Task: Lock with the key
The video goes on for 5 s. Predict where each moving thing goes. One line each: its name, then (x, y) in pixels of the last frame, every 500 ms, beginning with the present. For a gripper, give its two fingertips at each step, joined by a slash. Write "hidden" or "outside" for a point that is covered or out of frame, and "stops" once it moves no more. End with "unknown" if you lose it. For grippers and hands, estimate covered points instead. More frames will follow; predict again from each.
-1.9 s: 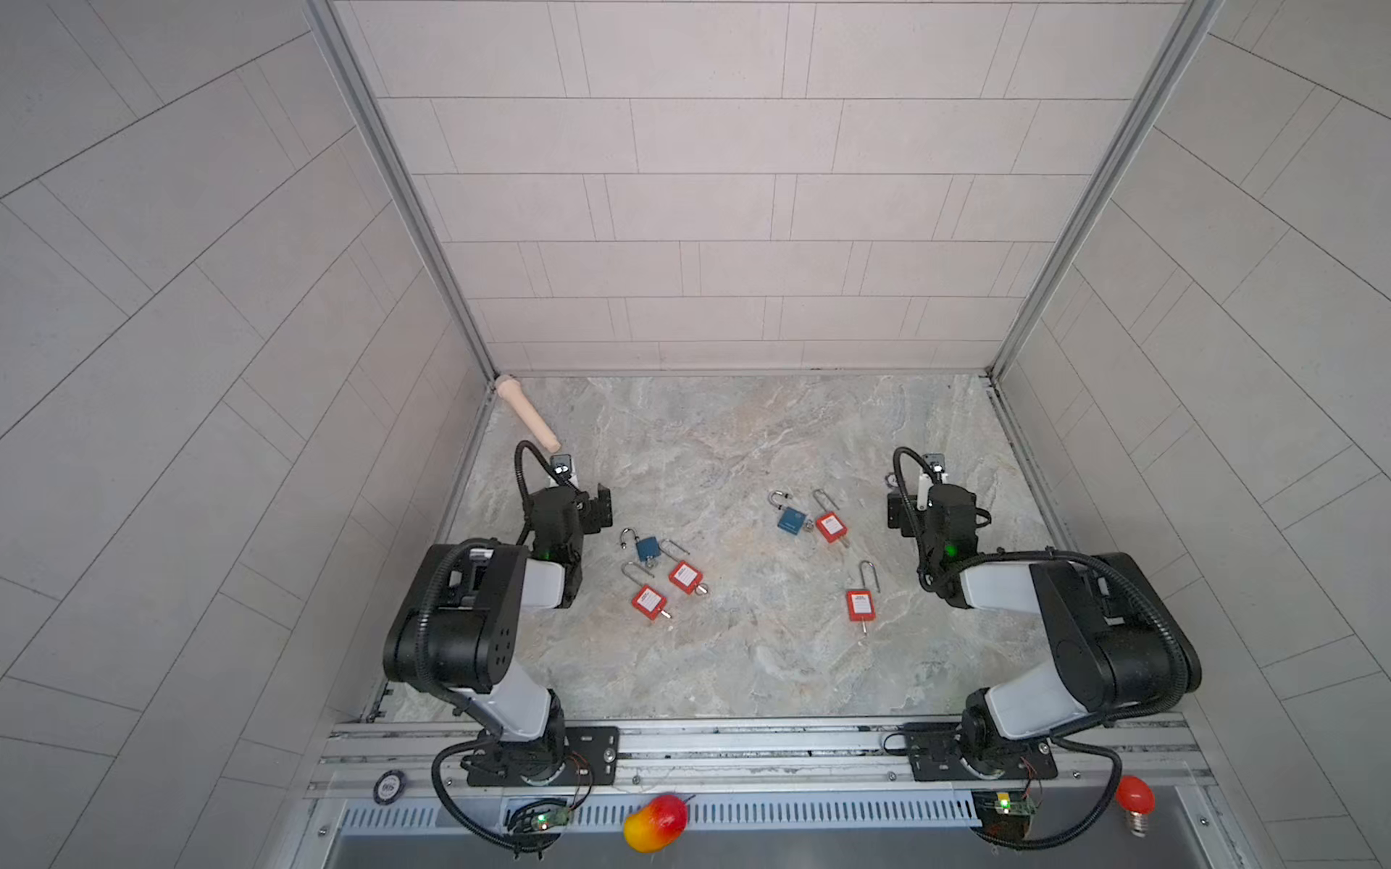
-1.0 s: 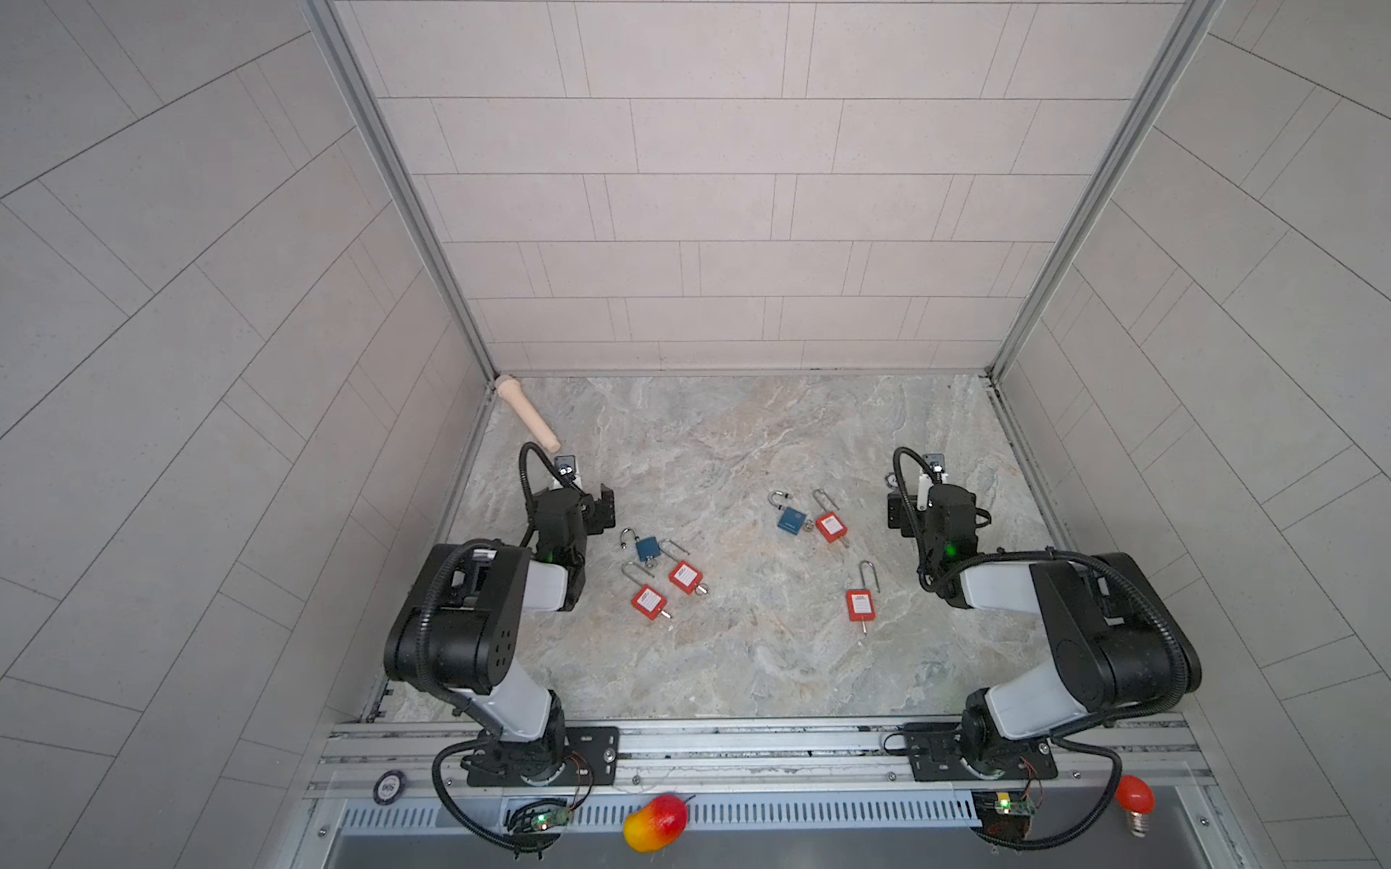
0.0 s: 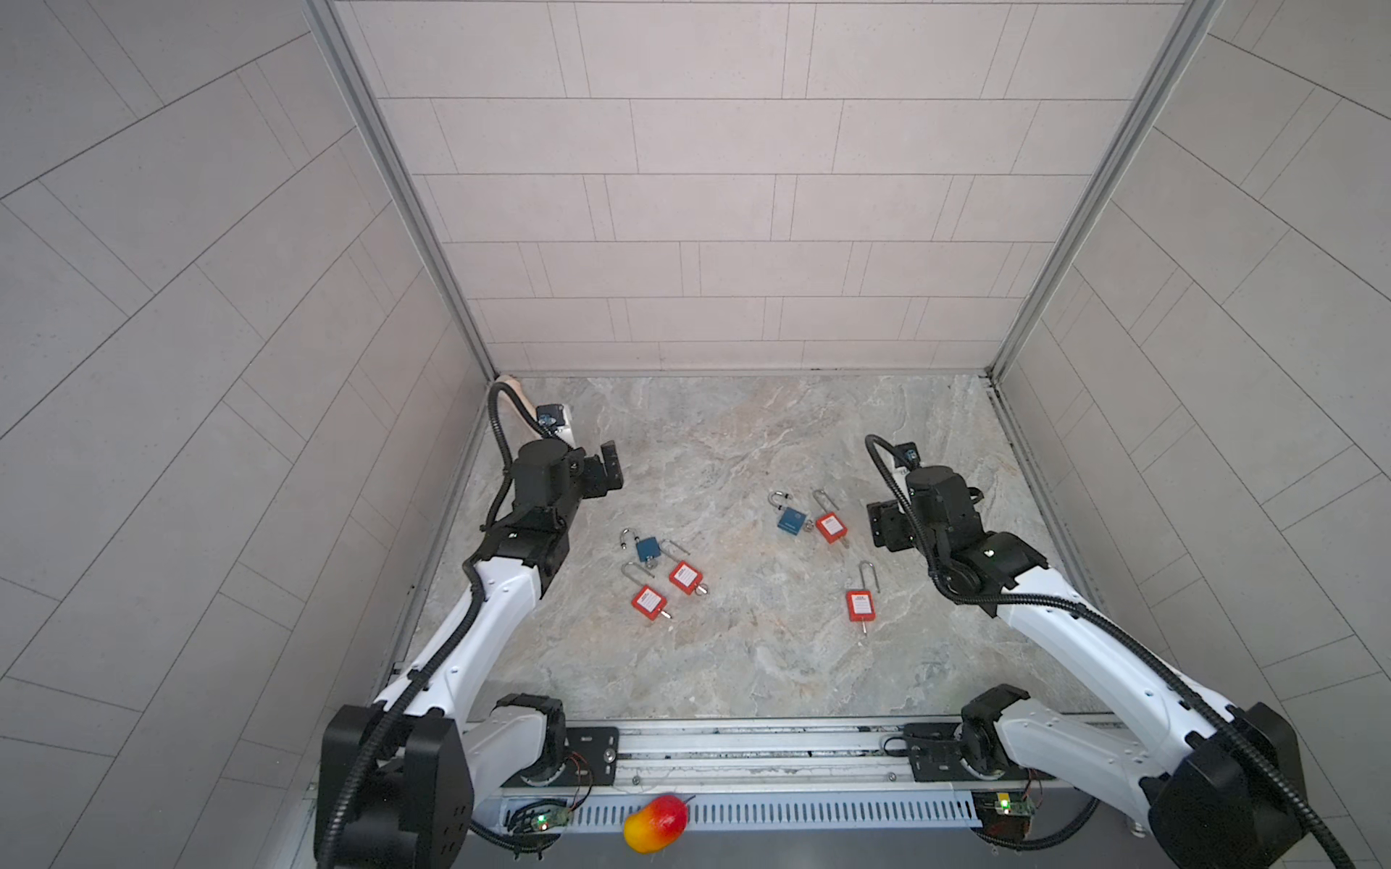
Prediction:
red padlock: (861, 600) (861, 600) (861, 600) (866, 601) hidden hidden hidden (806, 565) (795, 570) stops
left gripper: (583, 450)/(611, 443) (641, 487)/(665, 482) (647, 491)/(673, 487) (651, 494)/(676, 490) (653, 495)/(677, 491) (659, 496)/(681, 494) (676, 495)/(700, 501) (709, 482)/(733, 517) (743, 501)/(757, 536) (759, 519)/(767, 547) (764, 532)/(769, 550)
right gripper: (872, 506)/(902, 502) (856, 571)/(885, 565) (847, 592)/(877, 587) (851, 604)/(878, 598) (856, 607)/(879, 601) (851, 602)/(872, 594) (831, 580)/(850, 570) (804, 582)/(817, 561) (798, 588)/(808, 564) stops

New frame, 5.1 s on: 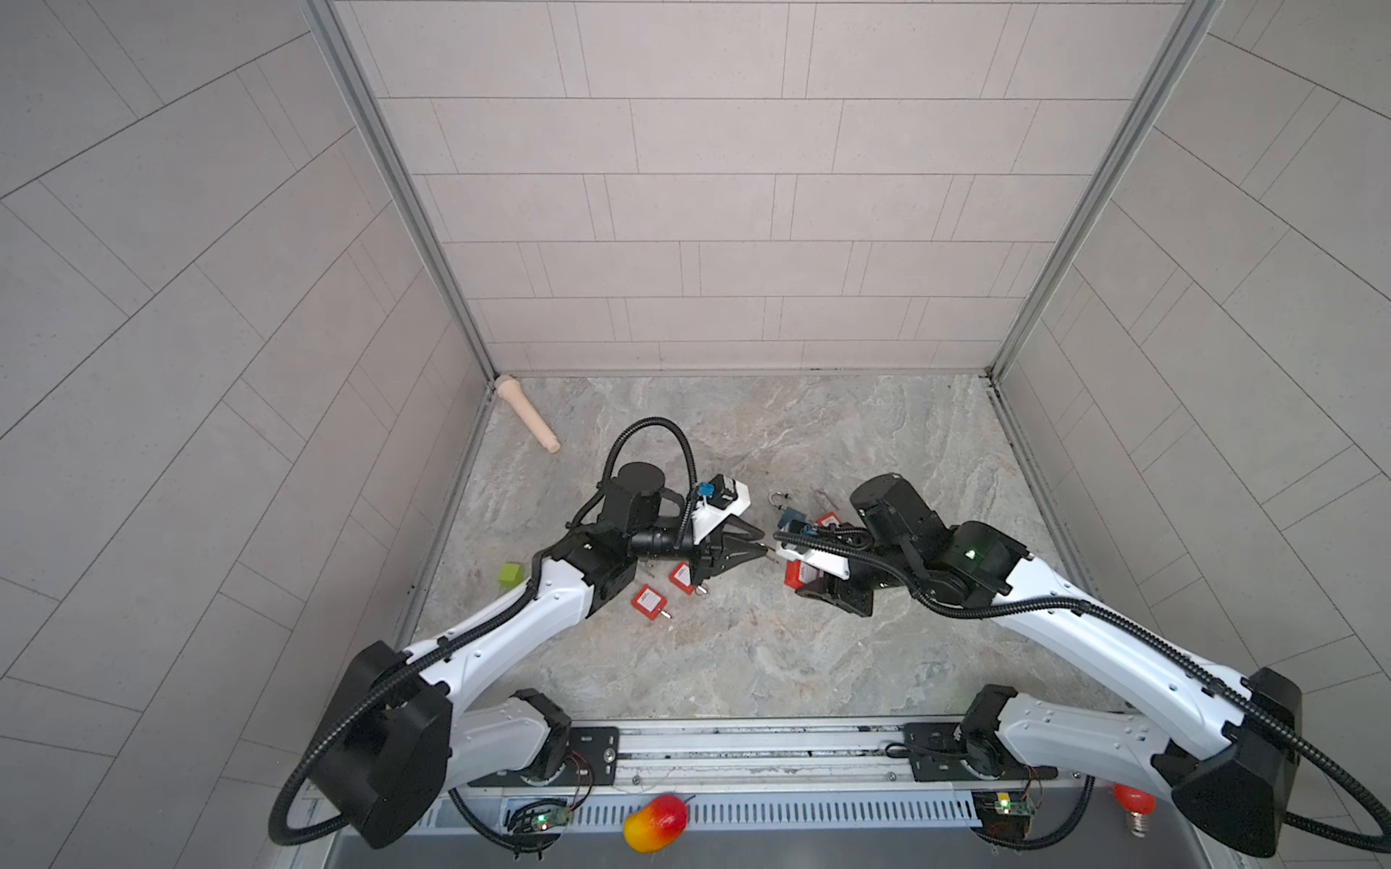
red padlock: (789, 569) (791, 569) (802, 552) (817, 558) stops
left gripper: (765, 534)/(769, 550) (772, 543)/(772, 550) (778, 537)/(778, 543) (793, 539)/(791, 545) (798, 537)/(796, 545) (793, 530)/(798, 554) (785, 534)/(789, 561) (788, 541)/(790, 559) (792, 547)/(792, 558) stops
right gripper: (793, 589)/(800, 561) (796, 589)/(802, 561) (813, 580)/(819, 547) (824, 578)/(832, 552) stops

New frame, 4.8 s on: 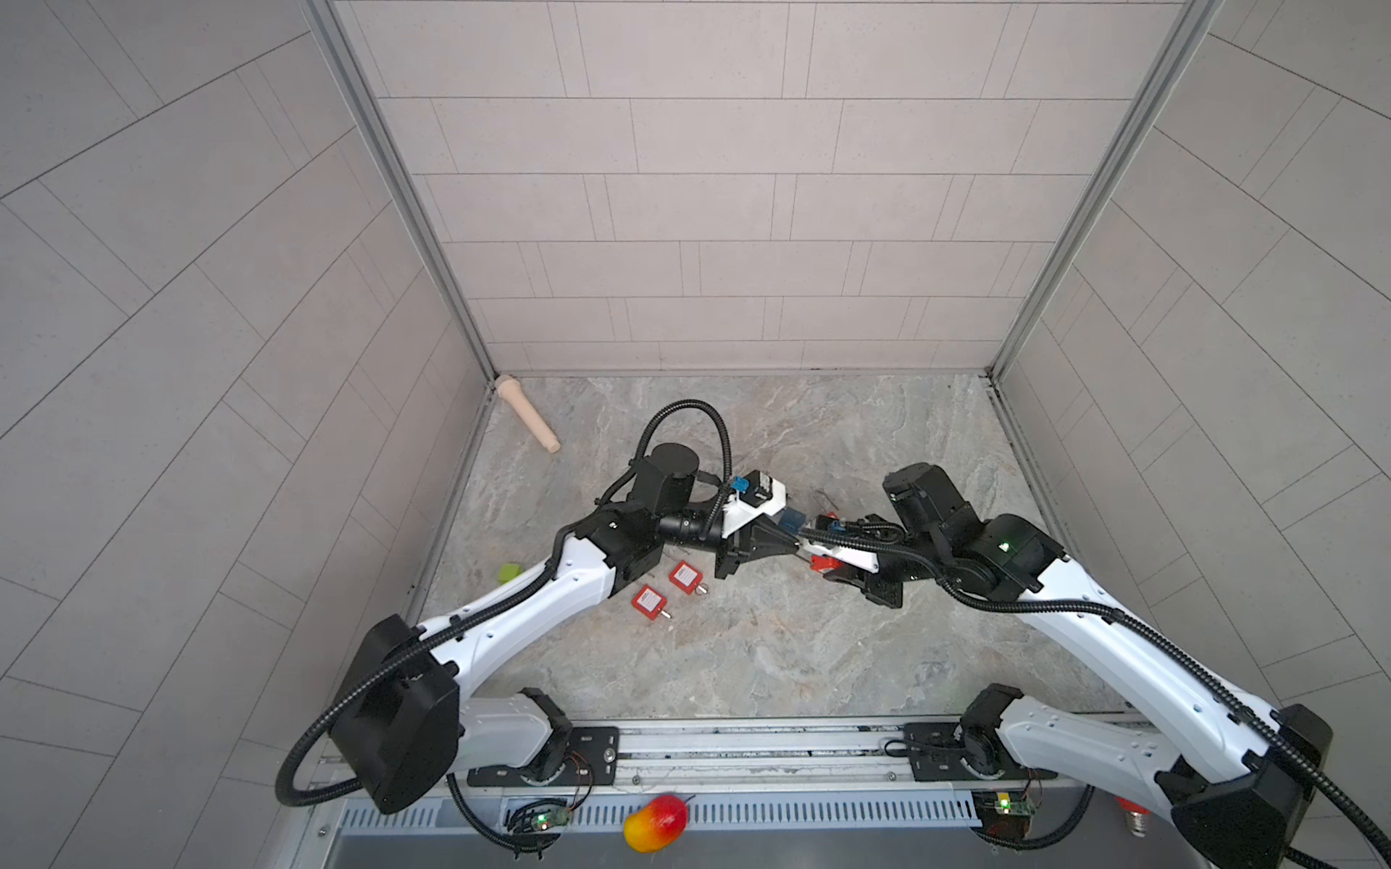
red padlock: (822, 558) (823, 563) (819, 560) (819, 557) (826, 551) (837, 538) (837, 534) (834, 530) (832, 537) stops
right gripper: (822, 574)/(832, 552) (823, 580)/(834, 557) (821, 579)/(830, 552) (821, 576)/(830, 550) (828, 571)/(837, 540) (853, 559)/(864, 529) (848, 550)/(857, 524) (841, 543)/(850, 520) (839, 547)/(848, 526) stops

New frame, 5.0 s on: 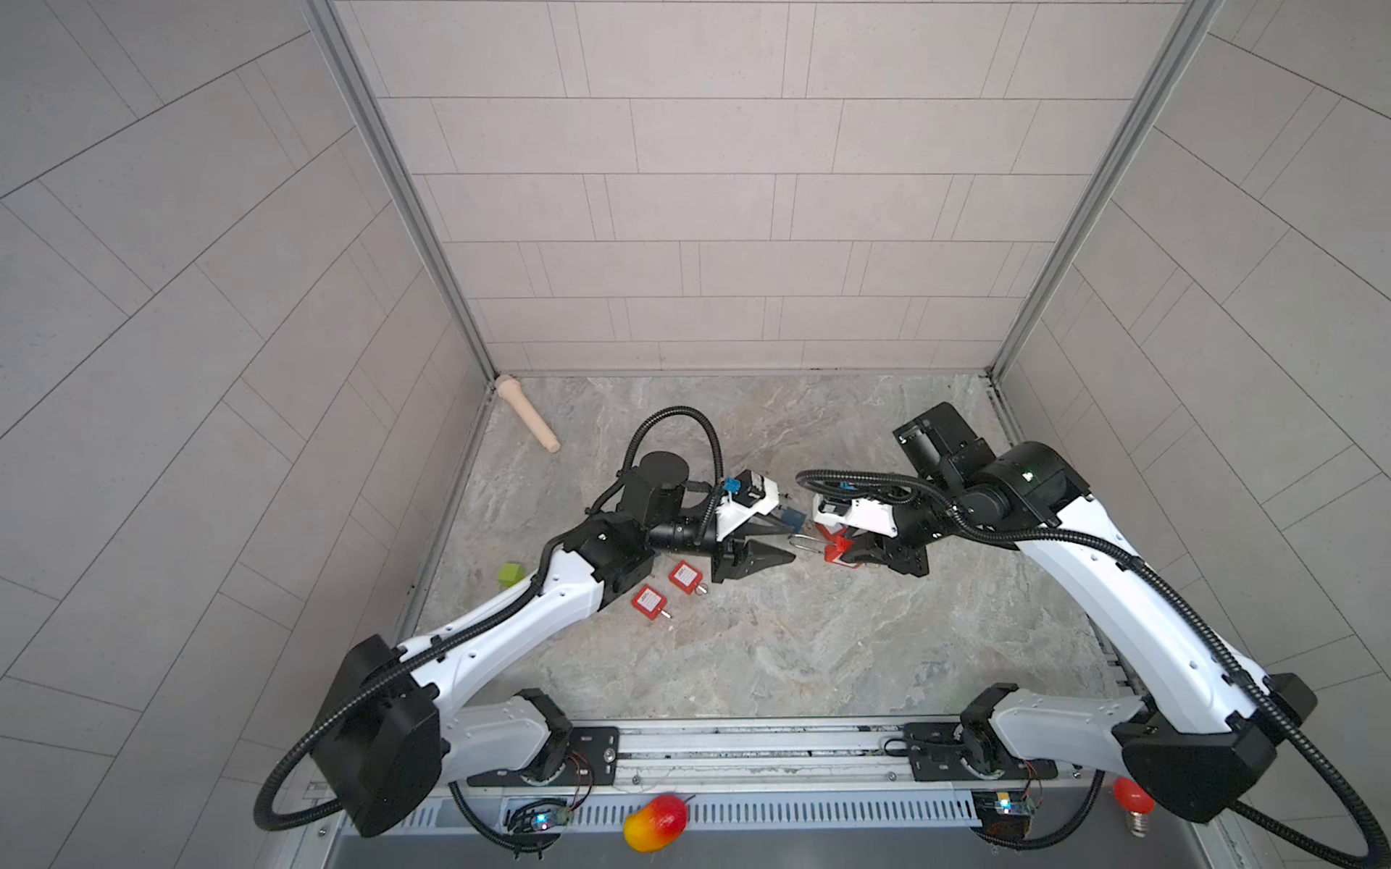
right gripper: (841, 558)/(845, 534) (839, 565)/(845, 541) (839, 569)/(845, 542) (843, 570)/(848, 543) (845, 571)/(850, 546) (840, 575)/(846, 550) (836, 573)/(840, 549) (827, 569)/(831, 542) (842, 565)/(847, 533) (858, 561)/(862, 524) (871, 559)/(875, 533)

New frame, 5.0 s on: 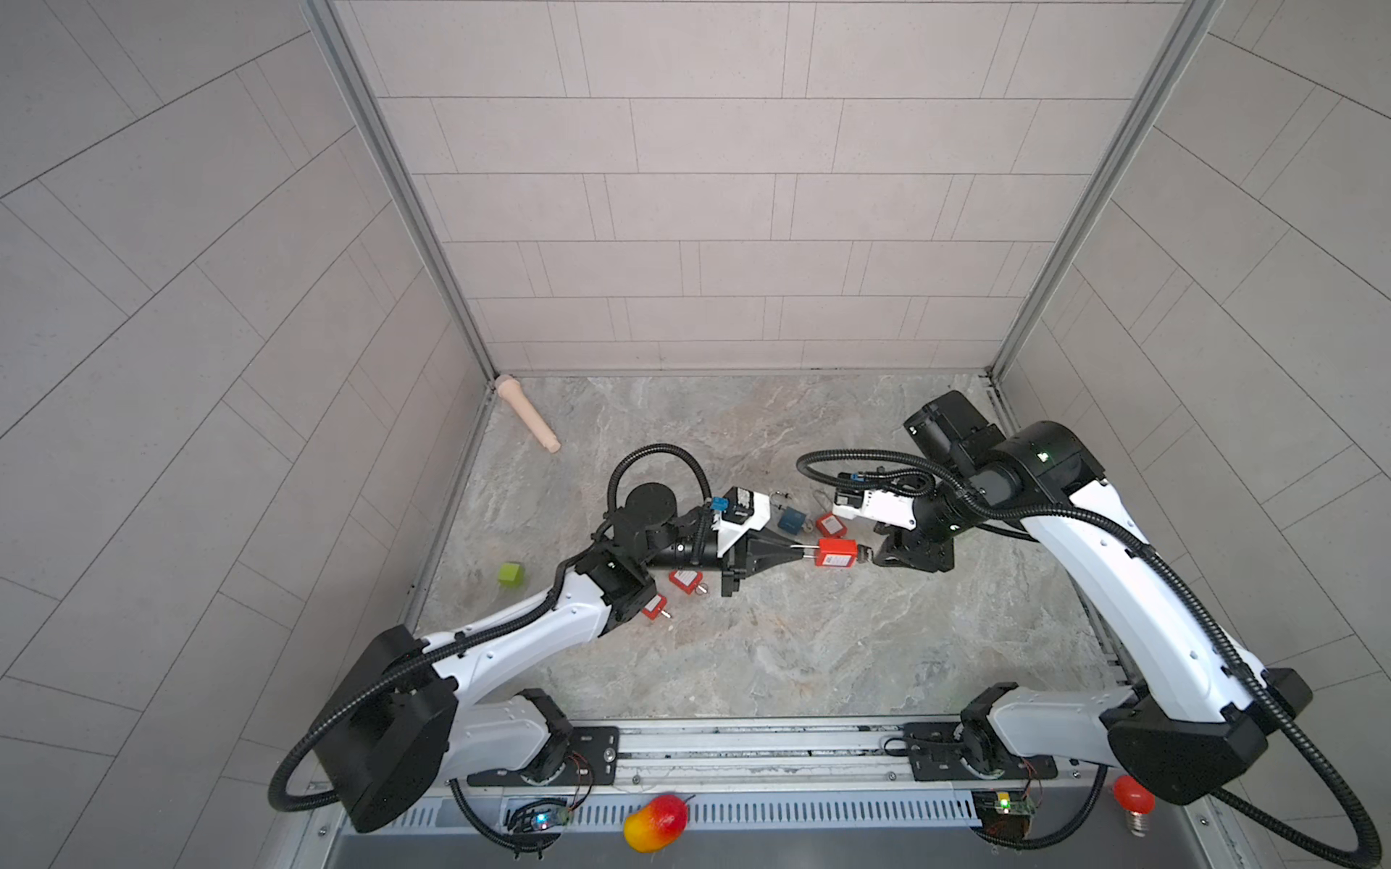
right gripper: (872, 558)/(876, 532) (861, 569)/(866, 537) (857, 571)/(863, 545) (858, 570)/(864, 551) (865, 568)/(867, 551) (865, 571)/(867, 557) (866, 573)/(868, 563) (870, 577)/(872, 567) (874, 573)/(877, 564) (890, 557)/(895, 548) (913, 546)/(919, 538)

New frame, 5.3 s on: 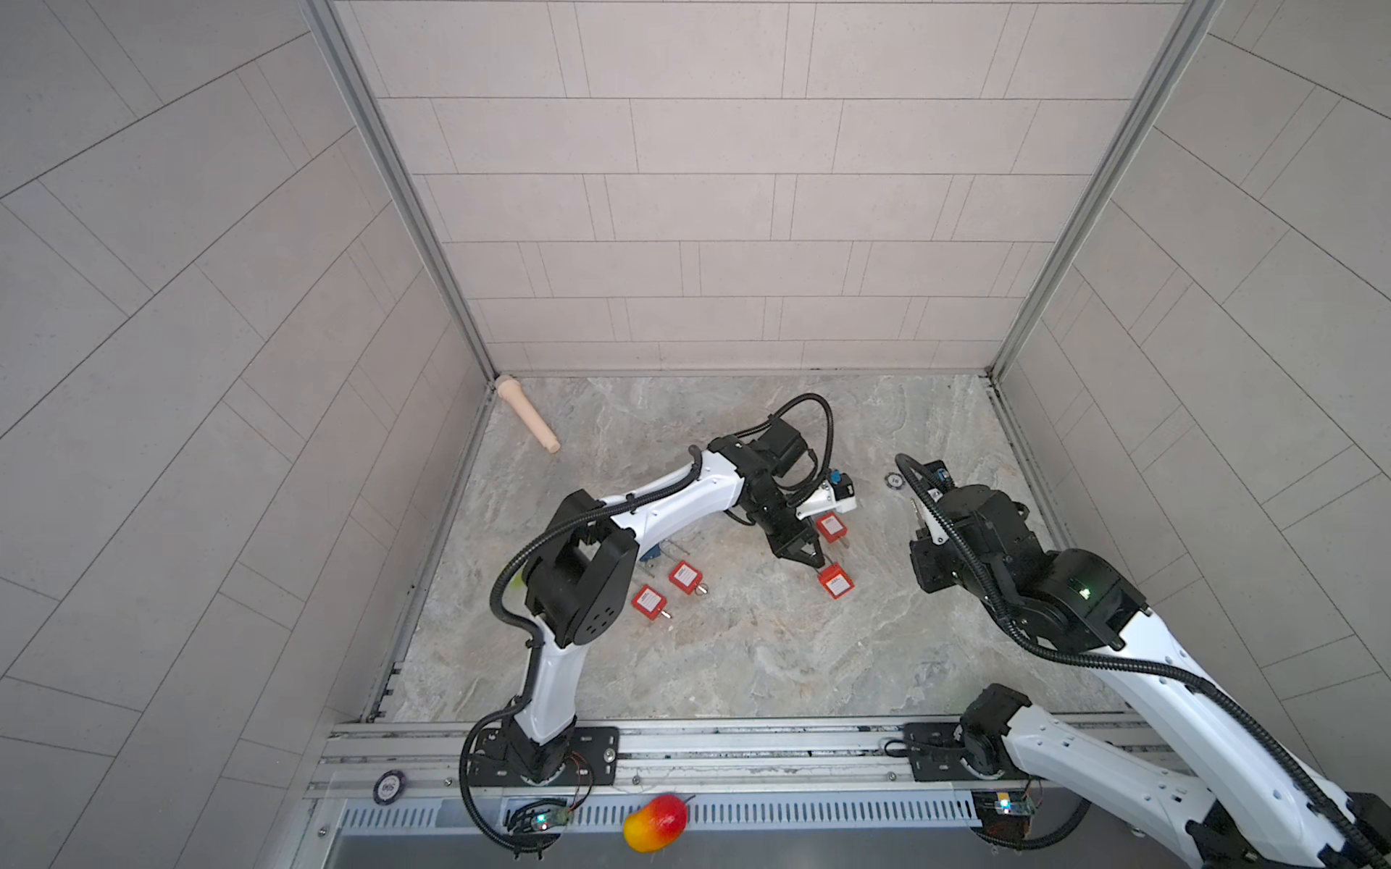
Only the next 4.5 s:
left gripper: (826, 561)/(819, 565) (826, 569)/(818, 572) (828, 577)/(819, 579) (836, 577)/(825, 580) (821, 547)/(807, 555) (737, 515)/(721, 527) (728, 524)/(711, 543) (729, 524)/(711, 541) (734, 523)/(717, 539) (742, 517)/(727, 532)
right gripper: (911, 547)/(919, 541) (899, 576)/(907, 570) (888, 601)/(897, 594) (882, 606)/(891, 599) (871, 599)/(879, 593) (854, 583)/(863, 579) (836, 596)/(845, 591) (833, 589)/(842, 585) (829, 563)/(837, 559) (831, 567)/(839, 563)

